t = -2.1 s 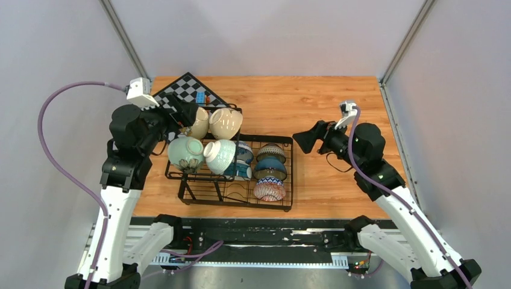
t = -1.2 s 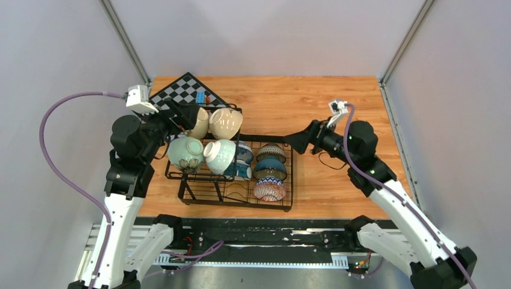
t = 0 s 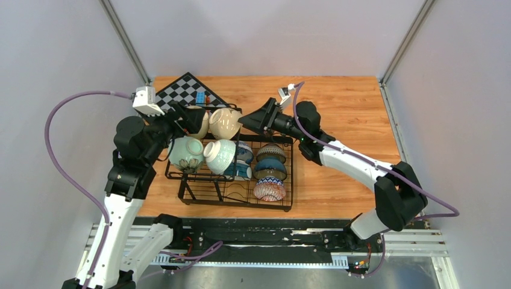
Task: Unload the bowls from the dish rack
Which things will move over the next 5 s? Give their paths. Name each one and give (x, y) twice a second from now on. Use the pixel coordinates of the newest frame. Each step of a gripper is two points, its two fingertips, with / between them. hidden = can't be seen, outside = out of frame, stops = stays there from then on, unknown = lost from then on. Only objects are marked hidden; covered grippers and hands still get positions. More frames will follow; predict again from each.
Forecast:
cream bowl: (226, 123) (225, 123) (224, 123) (224, 123) (223, 122) (222, 121) (221, 121) (221, 121) (220, 119) (220, 117) (220, 114)
robot's right gripper: (238, 120)/(242, 124) (236, 120)/(239, 124) (232, 120)/(232, 123) (230, 120)/(230, 122) (228, 117)/(227, 119) (225, 117)/(225, 118) (223, 117)/(223, 117) (223, 115)/(223, 115) (223, 114)/(223, 115) (223, 112)/(222, 112) (224, 107)/(223, 107)

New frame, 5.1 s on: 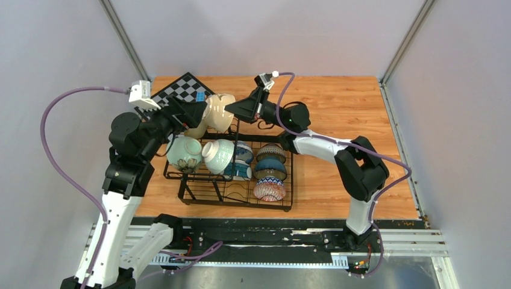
cream bowl: (220, 113) (248, 105) (312, 120) (326, 138) (304, 156) (284, 176) (284, 185) (287, 184) (290, 184) (285, 183) (282, 184)
robot's left gripper: (186, 105)/(206, 102) (174, 101)/(196, 97) (165, 100)/(190, 96) (166, 101)/(191, 98) (236, 97)/(257, 109) (259, 129)/(277, 154) (260, 145)/(272, 166) (262, 145)/(275, 167) (260, 139)/(277, 166) (270, 155)/(281, 176) (271, 157)/(277, 168)
robot's right gripper: (224, 107)/(224, 107) (254, 103)/(254, 103) (305, 127)/(305, 126) (326, 150)/(327, 150) (290, 173)/(290, 172) (286, 201)/(286, 199) (289, 203)/(289, 202) (292, 205)/(292, 204) (293, 202)/(293, 201) (287, 202)/(287, 201) (285, 203)/(285, 202)

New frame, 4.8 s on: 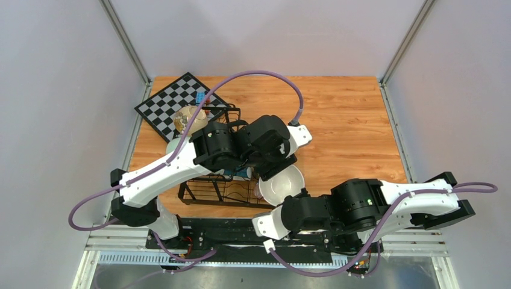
cream bowl: (282, 184) (282, 184) (281, 176) (280, 168) (279, 141) (283, 124) (286, 123) (288, 124) (289, 125) (292, 128) (325, 110)
robot's left gripper: (270, 156)/(278, 171) (273, 161)/(278, 169) (276, 166)/(276, 167) (274, 159)/(274, 160) (258, 127)/(258, 127) (266, 120)/(267, 120) (271, 123)/(272, 123) (273, 125)/(273, 125) (274, 126)/(274, 126) (267, 119)/(293, 118) (228, 114)/(253, 119)
robot's right gripper: (285, 203)/(285, 202) (285, 202)/(285, 201) (285, 202)/(285, 201) (280, 209)/(278, 179) (312, 132)/(336, 120) (303, 124)/(324, 124) (303, 123)/(316, 123) (301, 125)/(310, 125) (304, 124)/(304, 124) (307, 127)/(307, 127) (339, 113)/(339, 113)

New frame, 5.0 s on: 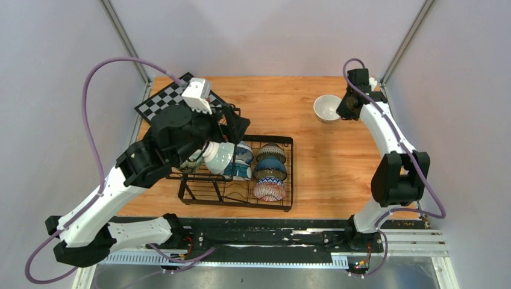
cream bowl: (328, 109) (354, 112) (355, 104) (353, 107) (354, 112) stops
robot's left gripper: (223, 115)/(249, 119) (205, 118)/(232, 126) (205, 118)/(232, 126) (207, 119)/(234, 127) (209, 121)/(236, 129) (208, 122)/(234, 129) (195, 118)/(223, 122) (179, 125)/(208, 127) (172, 133)/(199, 135) (164, 142)/(190, 141) (158, 138)/(185, 135)
robot's right gripper: (343, 115)/(343, 115) (365, 120)/(365, 120) (366, 111)/(366, 111) (364, 115)/(364, 115) (365, 119)/(365, 120) (366, 108)/(375, 117) (318, 79)/(330, 83) (282, 136)/(291, 132) (254, 150)/(256, 147) (232, 153)/(234, 154) (236, 149)/(238, 149)

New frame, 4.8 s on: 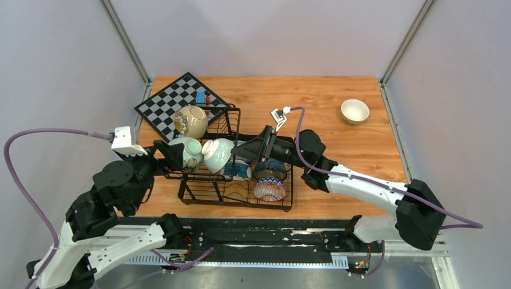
beige bowl with floral pattern: (192, 122) (192, 122) (192, 122) (192, 122) (193, 122) (194, 122) (196, 121) (203, 122) (210, 122) stops
robot's left gripper: (157, 145)/(183, 143) (159, 129)/(188, 126) (156, 107)/(179, 96) (174, 123)/(180, 109) (176, 120)/(180, 109) (180, 117)/(182, 107) (185, 115)/(186, 107) (189, 114)/(189, 108) (190, 113)/(191, 108) (189, 111)/(192, 103) (177, 110)/(188, 102)
robot's right gripper: (231, 150)/(233, 150) (244, 152)/(247, 150) (257, 158)/(261, 152) (262, 162)/(265, 155) (258, 163)/(262, 157) (256, 163)/(260, 157) (255, 162)/(259, 157) (254, 162)/(258, 157) (254, 162)/(258, 157) (254, 149)/(260, 142) (236, 128)/(246, 121)

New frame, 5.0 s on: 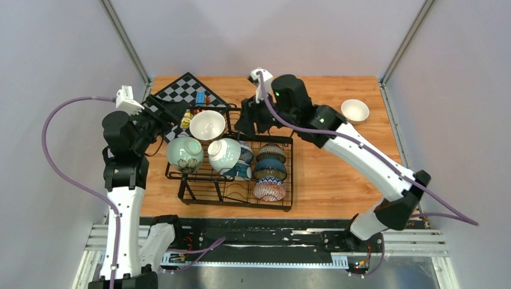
beige bowl with floral pattern: (208, 125) (207, 125) (207, 125) (207, 125) (207, 128) (207, 127) (209, 121) (214, 110) (225, 103) (281, 125) (310, 150)
robot's left gripper: (176, 111)/(187, 103) (173, 122)/(186, 111) (171, 129)/(184, 116) (170, 130)/(184, 116) (171, 130)/(185, 117) (171, 130)/(185, 117) (171, 130)/(185, 117) (170, 123)/(183, 109) (163, 102)/(177, 88) (211, 83)/(230, 79) (244, 110)/(269, 118)
robot's right gripper: (235, 126)/(245, 119) (220, 116)/(230, 107) (216, 121)/(225, 112) (216, 124)/(222, 117) (216, 119)/(217, 118) (216, 116)/(217, 115) (217, 111)/(218, 110) (218, 101)/(218, 100) (236, 84)/(237, 83) (297, 106)/(297, 106) (331, 138)/(332, 137)

